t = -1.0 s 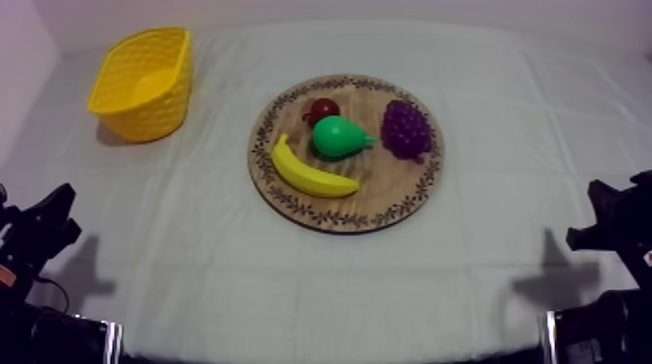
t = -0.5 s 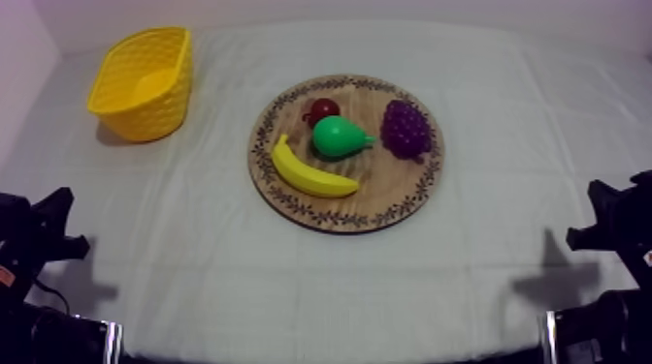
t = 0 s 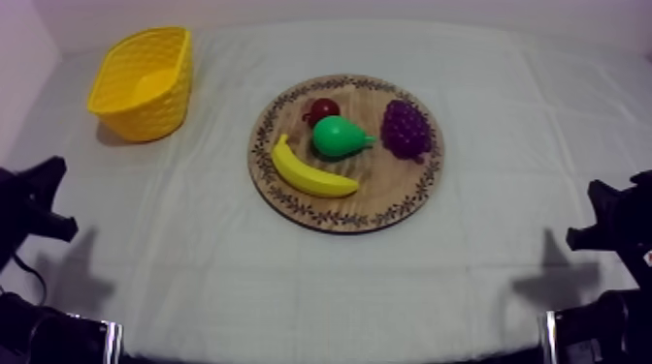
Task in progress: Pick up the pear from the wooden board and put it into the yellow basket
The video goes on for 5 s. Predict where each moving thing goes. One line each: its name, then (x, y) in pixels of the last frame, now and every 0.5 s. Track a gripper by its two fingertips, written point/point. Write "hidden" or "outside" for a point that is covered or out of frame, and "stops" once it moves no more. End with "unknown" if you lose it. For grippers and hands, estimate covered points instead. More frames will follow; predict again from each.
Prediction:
green toy pear: (340, 136) (340, 136) (340, 136) (340, 136) (340, 136) (340, 136) (340, 136) hidden (332, 148) (245, 42) (150, 7)
small red toy fruit: (323, 113) (323, 113) (323, 113) (323, 113) (323, 113) (323, 113) hidden hidden hidden (316, 136) (317, 134)
robot's left gripper: (65, 167)/(65, 167) (98, 27)/(99, 27) (259, 8)/(259, 8) (282, 98)/(287, 106) (268, 93)/(305, 157) (286, 101)/(319, 164) (313, 122)/(346, 176) (327, 131)/(354, 166) (322, 131)/(348, 159) (248, 8)/(283, 35) (137, 10)/(170, 22)

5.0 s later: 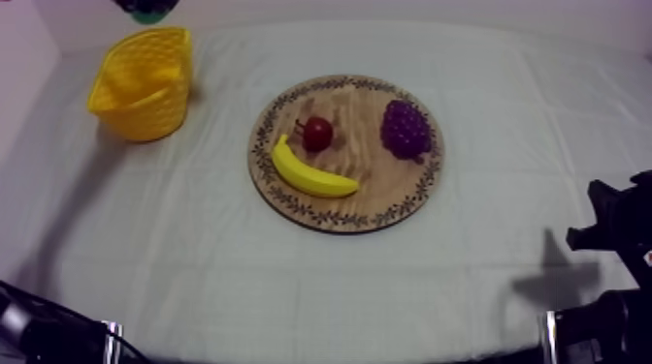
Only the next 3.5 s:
green toy pear: (150, 7) (132, 70) (135, 85) (142, 98) stops
robot's left gripper: (137, 10)/(170, 22) (122, 72)/(152, 79) (120, 82)/(152, 89) (125, 81)/(137, 84) (109, 97)/(109, 97) (90, 158)/(90, 158) (81, 212)/(81, 212) (74, 196)/(74, 196)

